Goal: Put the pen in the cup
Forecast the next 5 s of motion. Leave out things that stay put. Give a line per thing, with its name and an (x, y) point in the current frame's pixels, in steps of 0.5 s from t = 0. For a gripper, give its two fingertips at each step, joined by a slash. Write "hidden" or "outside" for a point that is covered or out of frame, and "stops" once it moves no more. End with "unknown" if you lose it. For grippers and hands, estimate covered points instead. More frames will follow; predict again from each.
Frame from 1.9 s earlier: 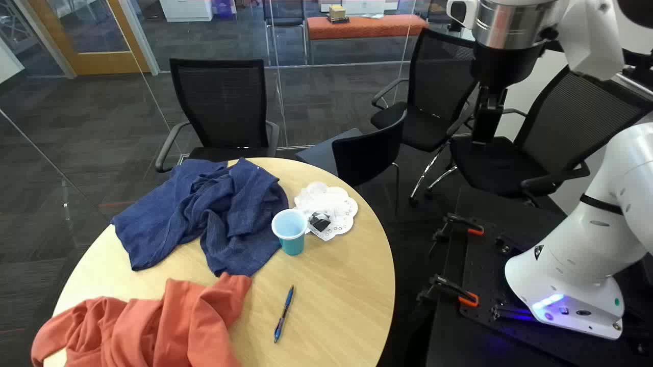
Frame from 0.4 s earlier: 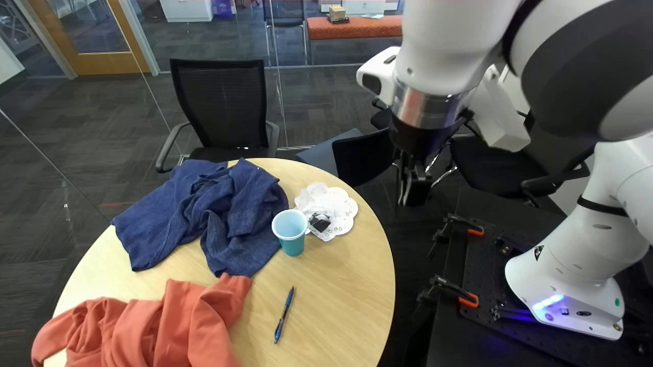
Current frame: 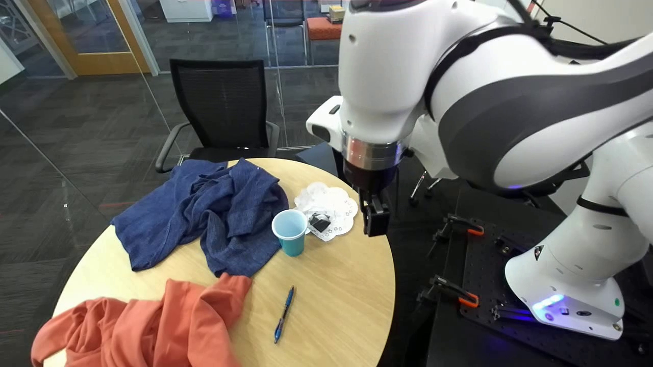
gripper: (357, 188)/(368, 229) (342, 203)/(357, 242) (334, 205)/(349, 243) (315, 228)/(342, 257) (295, 251)/(332, 267) (290, 255)/(328, 271) (283, 267)/(321, 280) (274, 298)/(310, 309) (265, 317)/(300, 326) stops

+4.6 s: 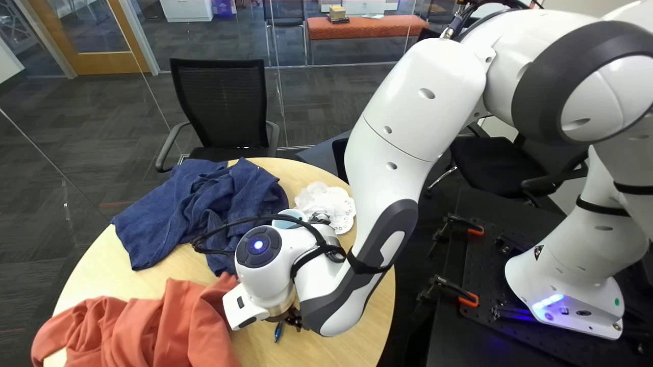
blue pen: (285, 314) (285, 314) (285, 314) (281, 306) (284, 281) (302, 238) (322, 206) (325, 204) (323, 188) (321, 172) (317, 172)
gripper: (264, 316)/(297, 326) (265, 315)/(298, 325) (272, 320)/(290, 325) (273, 318)/(278, 321) (270, 290)/(275, 294) (285, 240)/(288, 246) (309, 204)/(310, 211) (312, 203)/(313, 209) (313, 176)/(313, 181) (308, 170)/(308, 175) (305, 167)/(305, 172)

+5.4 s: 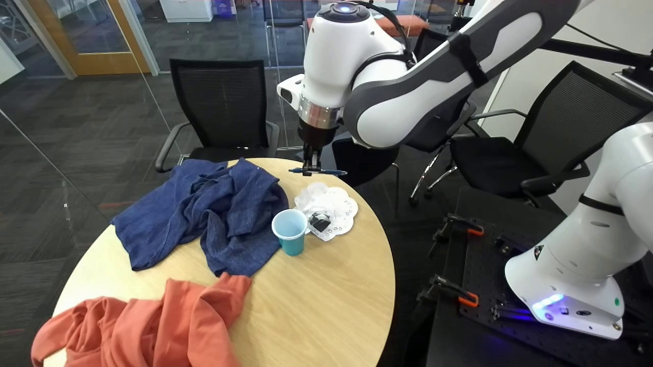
blue pen: (317, 171) (315, 174) (310, 174) (303, 176) (297, 181) (298, 185) (300, 188) (291, 192) (284, 199) (284, 206) (285, 212)
gripper: (305, 168)/(306, 173) (304, 172)/(304, 177) (301, 172)/(303, 176) (294, 173)/(296, 177) (288, 179)/(291, 183) (292, 184)/(297, 187) (294, 187)/(299, 189) (283, 190)/(288, 193) (278, 197)/(282, 201) (277, 203)/(281, 206) (278, 209)/(281, 212)

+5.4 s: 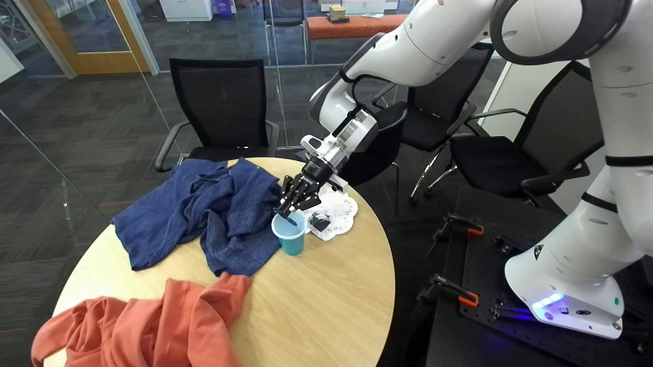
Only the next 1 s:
blue pen: (286, 217) (289, 234) (289, 234)
gripper: (280, 214)/(284, 217) (278, 214)/(288, 223) (265, 196)/(287, 214)

